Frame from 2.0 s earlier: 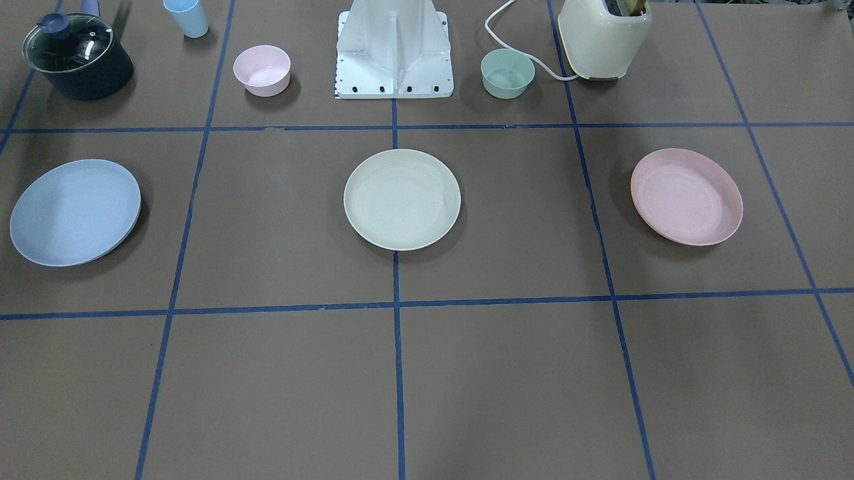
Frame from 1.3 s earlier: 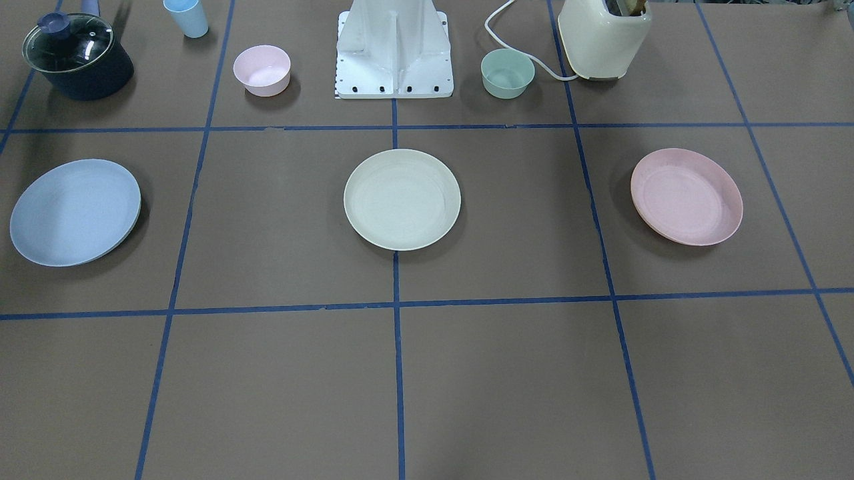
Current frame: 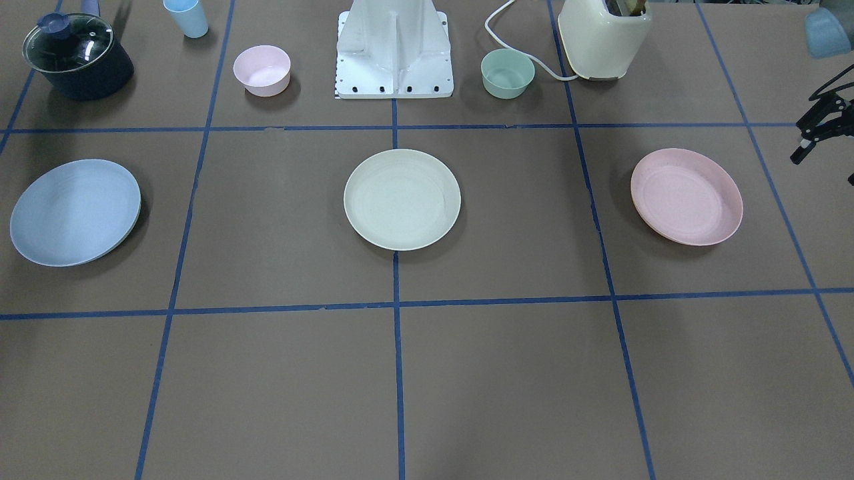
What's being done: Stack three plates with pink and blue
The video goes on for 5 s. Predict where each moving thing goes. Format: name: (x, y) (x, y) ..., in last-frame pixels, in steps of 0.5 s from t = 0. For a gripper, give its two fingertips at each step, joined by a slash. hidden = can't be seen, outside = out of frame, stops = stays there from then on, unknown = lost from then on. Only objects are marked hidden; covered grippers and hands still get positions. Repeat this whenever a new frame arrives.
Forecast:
pink plate: (686, 196) (686, 196) (686, 196) (680, 194) (642, 182) (604, 171) (513, 177) (415, 185) (404, 191) (401, 197) (400, 197)
robot's left gripper: (852, 183)/(798, 163) (787, 205)/(743, 191) (757, 212)/(716, 202) (740, 214)/(720, 209) (710, 202)/(707, 201) (671, 188)/(668, 186) (559, 183)/(557, 182) (471, 196)/(468, 196) (460, 192)/(457, 191) (476, 194)/(445, 185) (540, 205)/(492, 185)

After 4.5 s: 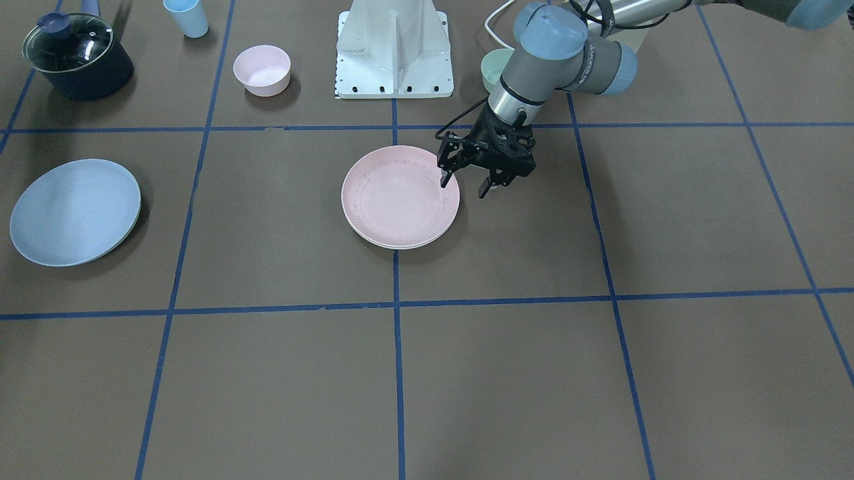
blue plate: (75, 212) (75, 212) (75, 212) (75, 212) (75, 212) (90, 217) (105, 223) (138, 225) (239, 218) (340, 211) (363, 206)
robot's left gripper: (479, 194)/(446, 185) (548, 206)/(499, 185) (706, 232)/(649, 205) (763, 227)/(703, 200) stops
robot's right gripper: outside outside (29, 199)/outside (49, 208)/(5, 211) (53, 215)/(31, 216) (56, 218)/(40, 219) (57, 224)/(55, 224) (87, 235)/(85, 236) (168, 228)/(166, 228) (286, 207)/(284, 207) (339, 183)/(338, 183)

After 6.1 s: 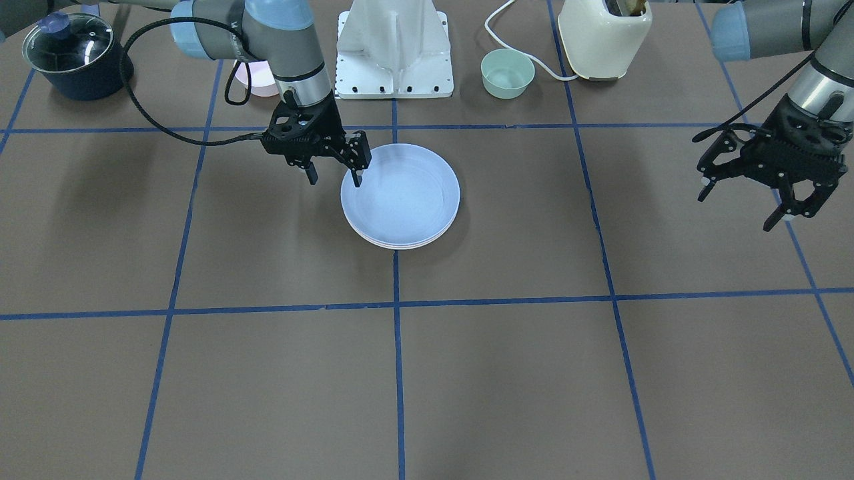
robot's left gripper: (764, 227)/(704, 199) (784, 223)/(725, 200) (849, 220)/(786, 200) outside outside outside stops
robot's right gripper: (357, 192)/(314, 190) (253, 230)/(197, 231) (57, 248)/outside outside outside stops

